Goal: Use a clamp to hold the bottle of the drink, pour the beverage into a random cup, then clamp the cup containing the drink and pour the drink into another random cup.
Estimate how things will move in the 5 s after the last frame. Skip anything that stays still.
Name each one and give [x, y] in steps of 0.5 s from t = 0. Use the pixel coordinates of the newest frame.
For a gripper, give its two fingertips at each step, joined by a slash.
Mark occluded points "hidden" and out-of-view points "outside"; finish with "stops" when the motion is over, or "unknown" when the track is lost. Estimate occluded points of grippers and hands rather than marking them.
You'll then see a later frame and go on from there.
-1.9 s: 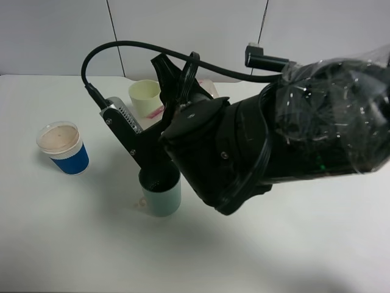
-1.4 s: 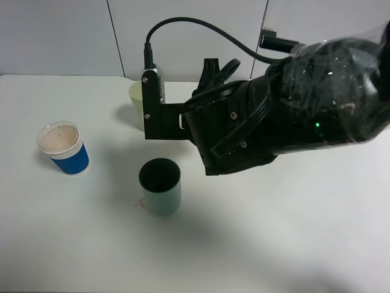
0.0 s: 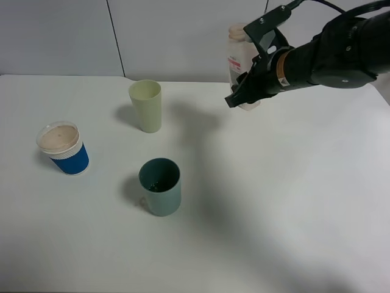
clear plastic drink bottle: [243, 67] [258, 63] [259, 65] [261, 69] [263, 71] [260, 73] [258, 76] [255, 77] [249, 80] [247, 86] [247, 89]
right gripper: [229, 101]/[238, 79] [243, 97]/[252, 76] [244, 98]/[253, 78] [246, 102]/[254, 83] [247, 102]/[255, 84] [242, 102]/[250, 84] [240, 104]/[248, 87] [237, 105]/[245, 88] [231, 106]/[239, 91] [229, 110]/[237, 96] [229, 113]/[238, 99]

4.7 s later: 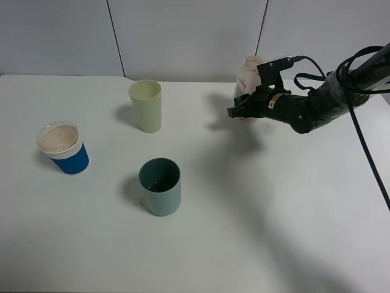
right gripper: [229, 113]/[238, 99] [229, 112]/[237, 98] [230, 108]/[234, 96] [232, 103]/[231, 91] [236, 89]/[233, 78] [244, 77]/[240, 65] [268, 64]/[260, 54] [300, 50]/[286, 41] [325, 39]/[306, 32] outside outside

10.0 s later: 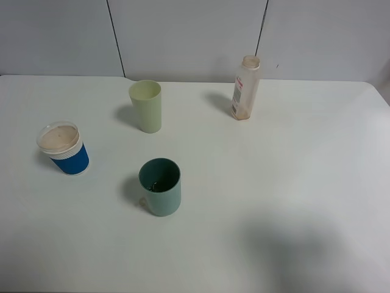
left gripper: outside outside outside outside [6, 116]/[0, 101] [18, 134]/[1, 116] [47, 162]/[12, 142] [77, 182]/[35, 163] [97, 190]/[50, 171] [113, 204]/[70, 181] [136, 203]/[96, 177]

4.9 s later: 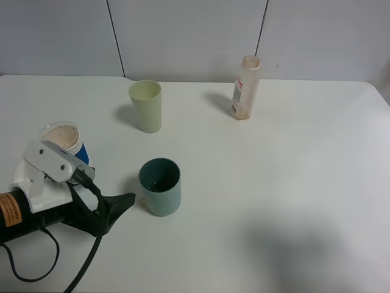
teal cup: [160, 187] [160, 187] [160, 187] [160, 187] [160, 187] [160, 187] [160, 187] [160, 187] [161, 187] [153, 182] [140, 174]
left gripper: [134, 198]/[93, 172] [147, 231]/[114, 199] [149, 230]/[116, 197] [157, 217]/[124, 185] [162, 212]/[129, 179] [170, 209]/[137, 176] [181, 205]/[149, 172] [188, 202]/[155, 170] [186, 201]/[159, 175] [177, 194]/[151, 171] [165, 184]/[138, 163]

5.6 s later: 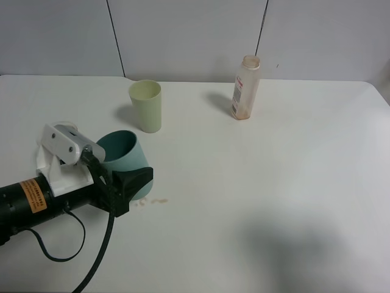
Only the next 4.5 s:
teal cup: [125, 165] [101, 171] [90, 165] [84, 150] [63, 134] [29, 116] [0, 101] hidden hidden hidden
left gripper: [152, 173]/[124, 153] [128, 176]/[99, 159] [117, 168]/[86, 153] [114, 154]/[80, 140] [86, 134]/[60, 121] [40, 111]/[27, 98] [1, 92]/[0, 79] outside outside outside

